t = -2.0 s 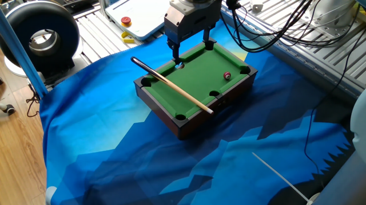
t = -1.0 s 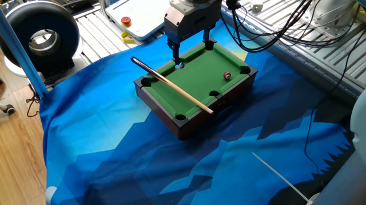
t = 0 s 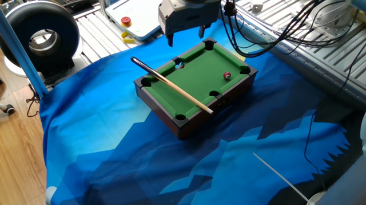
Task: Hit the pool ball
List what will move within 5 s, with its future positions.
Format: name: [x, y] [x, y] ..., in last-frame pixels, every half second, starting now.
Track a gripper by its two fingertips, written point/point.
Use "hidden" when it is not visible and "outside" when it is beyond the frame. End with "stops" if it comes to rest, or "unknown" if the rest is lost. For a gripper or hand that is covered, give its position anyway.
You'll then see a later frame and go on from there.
gripper: [186, 40]/[188, 39] [184, 39]/[186, 39] [181, 40]/[183, 40] [172, 40]/[174, 39] [186, 45]/[188, 44] [186, 45]/[190, 41] [171, 49]/[180, 42] [164, 52]/[173, 45] [170, 57]/[179, 49] [177, 59]/[185, 50] [181, 60]/[189, 52]

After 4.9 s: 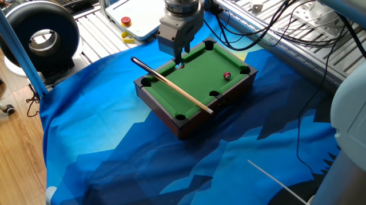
gripper: [180, 60]/[188, 51] [184, 61]/[192, 53] [179, 59]/[187, 50] [175, 59]/[181, 50] [173, 59]/[179, 50] [171, 58]/[178, 49] [162, 55]/[171, 47] [151, 55]/[160, 47] [142, 53]/[151, 46] [138, 51]/[148, 44] [139, 54]/[148, 47]

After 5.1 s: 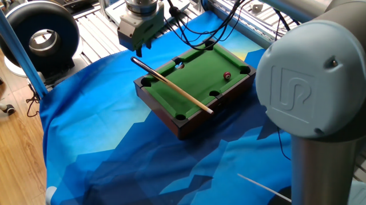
gripper: [140, 55]/[149, 48] [145, 56]/[153, 48] [147, 58]/[155, 51] [134, 61]/[148, 52] [133, 61]/[147, 51] [136, 60]/[150, 50] [136, 60]/[150, 50] [136, 62]/[150, 53] [136, 67]/[151, 58] [138, 71]/[154, 62] [137, 73]/[152, 65]

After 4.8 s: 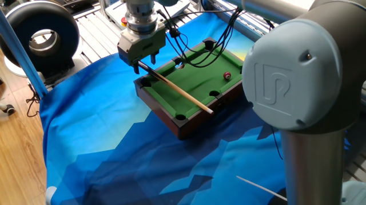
wooden pool cue with black handle: [171, 85] [171, 85] [171, 85] [170, 84] [170, 83] [168, 81] [165, 79] [159, 80] [154, 80] [151, 78] [148, 79]
gripper: [138, 72]/[153, 64] [139, 72]/[149, 66] [143, 70]/[145, 69] [143, 70]/[144, 69] [143, 68]/[145, 67] [139, 65]/[141, 64] [133, 63]/[134, 62] [125, 67]/[126, 66] [118, 70]/[119, 69] [117, 72]/[118, 70] [113, 75]/[114, 73]

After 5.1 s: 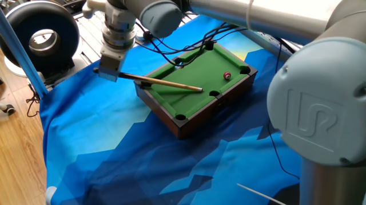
wooden pool cue with black handle: [148, 80] [145, 78] [145, 77] [148, 81] [149, 81] [149, 82] [151, 85] [153, 86] stops
gripper: [112, 75]/[112, 74] [109, 75]/[110, 74] [109, 76]/[110, 74] [113, 79]/[113, 77] [114, 78]/[114, 76] [114, 81]/[114, 79] [114, 84]/[115, 82] [116, 85]/[116, 83] [121, 87]/[121, 85] [124, 90]/[124, 88] [120, 90]/[121, 89]

